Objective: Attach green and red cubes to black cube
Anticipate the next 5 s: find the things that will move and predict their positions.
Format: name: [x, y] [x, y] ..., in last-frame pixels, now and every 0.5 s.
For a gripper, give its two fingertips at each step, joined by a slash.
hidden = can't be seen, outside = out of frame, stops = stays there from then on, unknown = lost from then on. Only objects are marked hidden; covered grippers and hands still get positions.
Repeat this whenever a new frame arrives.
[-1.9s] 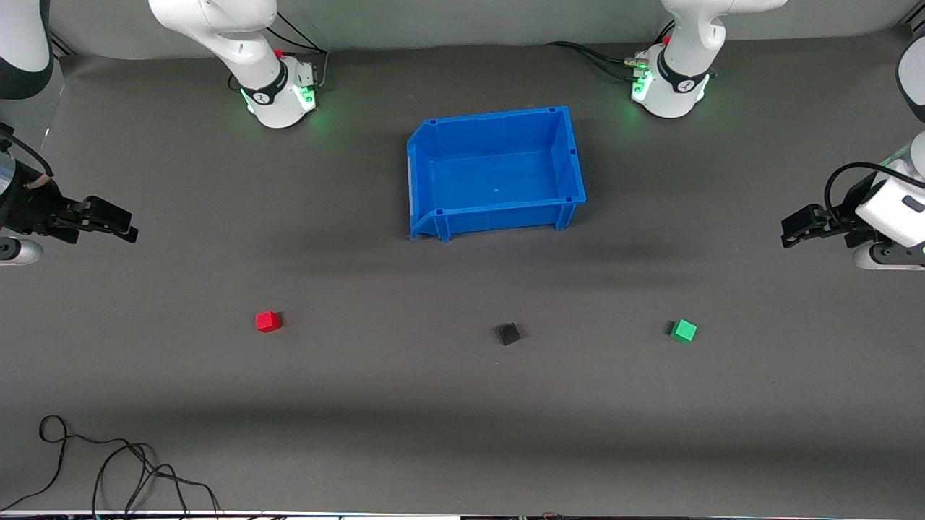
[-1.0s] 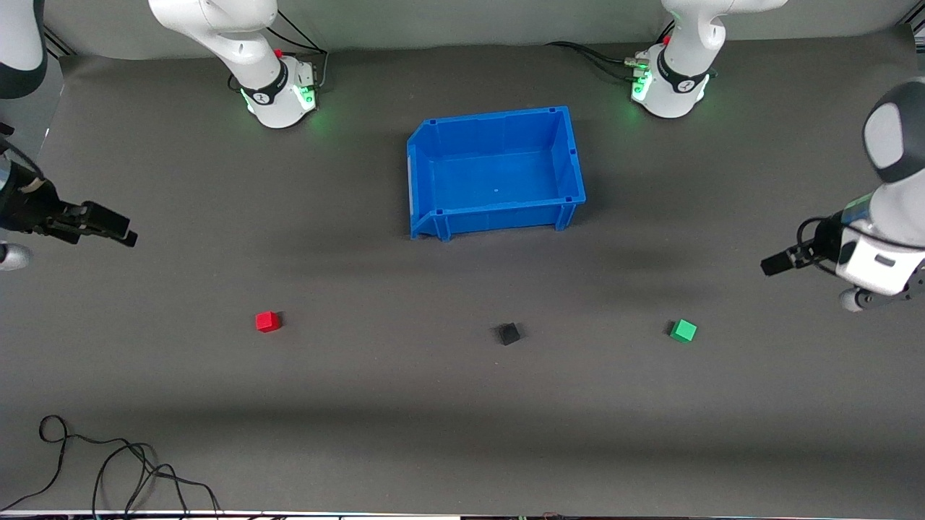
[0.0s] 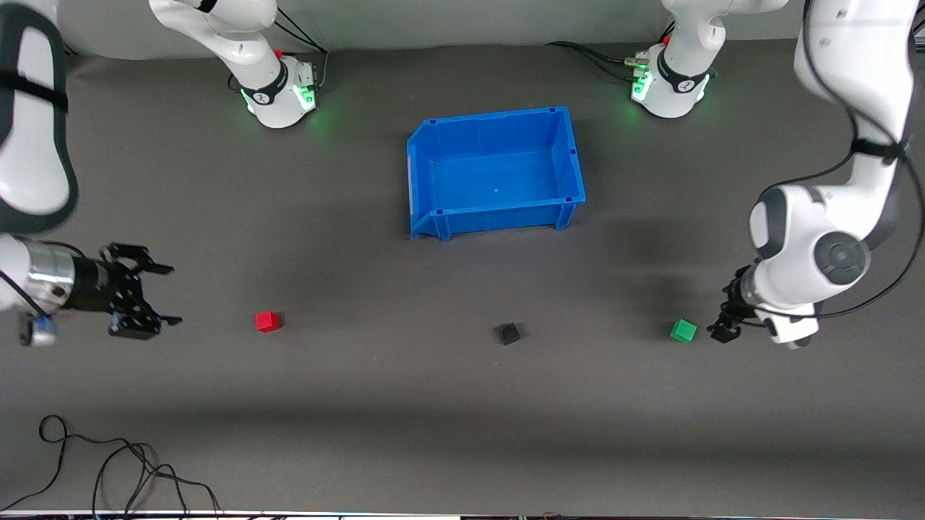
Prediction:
red cube: [267, 322] [267, 322] [267, 323] [267, 323] [267, 325] [269, 333] [317, 338] [372, 331] [426, 323] [459, 321] [469, 332]
green cube: [684, 331] [684, 331] [684, 332] [684, 334] [685, 337] [659, 342] [608, 338] [570, 331] [534, 323] [528, 325] [520, 322]
robot's left gripper: [710, 331]/[724, 295] [695, 350]/[710, 317] [691, 356]/[706, 326] [681, 350]/[693, 327] [686, 350]/[692, 337] [662, 355]/[665, 339] [617, 347]/[615, 331] [563, 339]/[556, 325] [539, 327]/[532, 314] [536, 331]/[528, 318] [530, 328]/[523, 315]
robot's right gripper: [173, 274]/[180, 320] [228, 308]/[227, 349] [254, 305]/[255, 343] [263, 307]/[265, 343] [267, 317]/[269, 334] [269, 325]/[270, 341] [316, 332]/[318, 349] [376, 326]/[378, 343] [429, 317]/[433, 332] [458, 315]/[463, 330] [465, 330]/[471, 344]

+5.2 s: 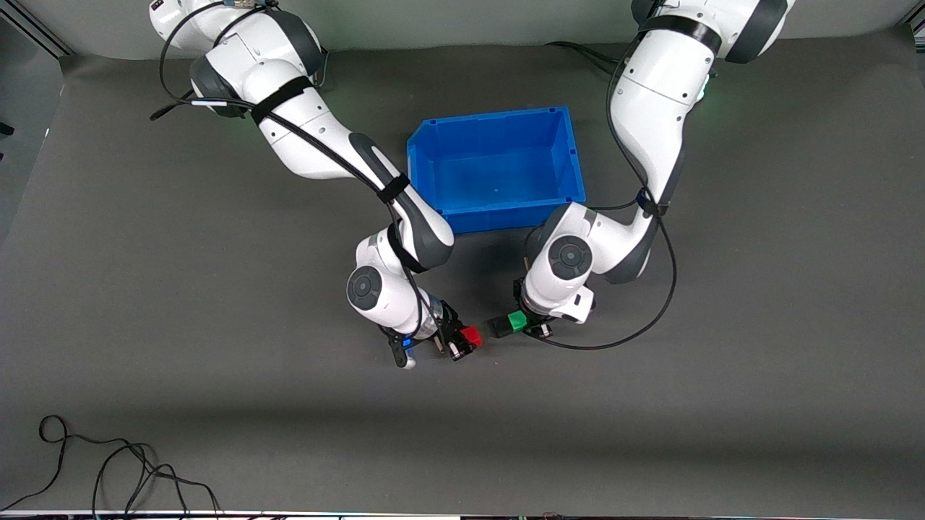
robot's left gripper: [525, 327]/[519, 313] [516, 322]/[511, 309] [521, 333]/[511, 306] [571, 346]/[559, 306] [673, 348]/[682, 302] [741, 314]/[778, 286] [775, 280]/[830, 277] [799, 242]/[859, 240] [791, 228]/[849, 226] [793, 224]/[853, 223] [796, 237]/[856, 236]
robot's right gripper: [466, 333]/[472, 347] [476, 328]/[483, 341] [479, 325]/[486, 339] [470, 318]/[484, 348] [404, 346]/[419, 381] [286, 360]/[319, 383] [162, 350]/[207, 361] [95, 301]/[145, 309] [79, 272]/[128, 273] [76, 269]/[132, 265] [70, 260]/[125, 256]

